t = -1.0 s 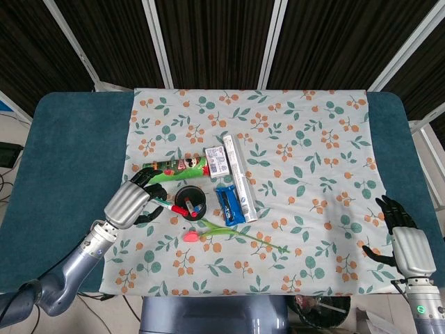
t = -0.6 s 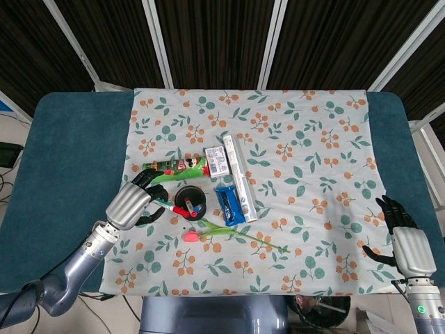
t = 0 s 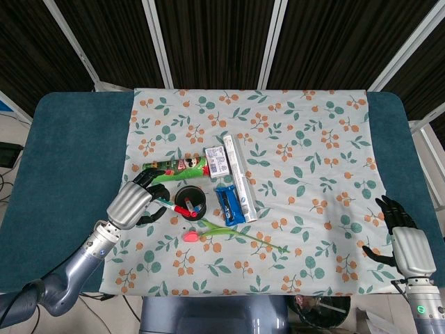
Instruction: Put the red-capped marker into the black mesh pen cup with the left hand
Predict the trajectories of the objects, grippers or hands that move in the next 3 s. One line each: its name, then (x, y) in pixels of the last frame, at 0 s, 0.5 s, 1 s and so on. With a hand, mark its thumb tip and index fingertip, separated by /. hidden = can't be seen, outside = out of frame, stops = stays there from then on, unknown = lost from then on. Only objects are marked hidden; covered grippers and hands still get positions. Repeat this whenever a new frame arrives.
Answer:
red-capped marker: (172, 207) (181, 203) (195, 191) (204, 190) (201, 197) (199, 200) (199, 200)
left robot hand: (165, 207)/(168, 200) (177, 206)/(178, 198) (191, 198)/(193, 191) (200, 197)/(200, 189) (196, 202)/(200, 184) (189, 203)/(195, 179) (161, 202)/(165, 166)

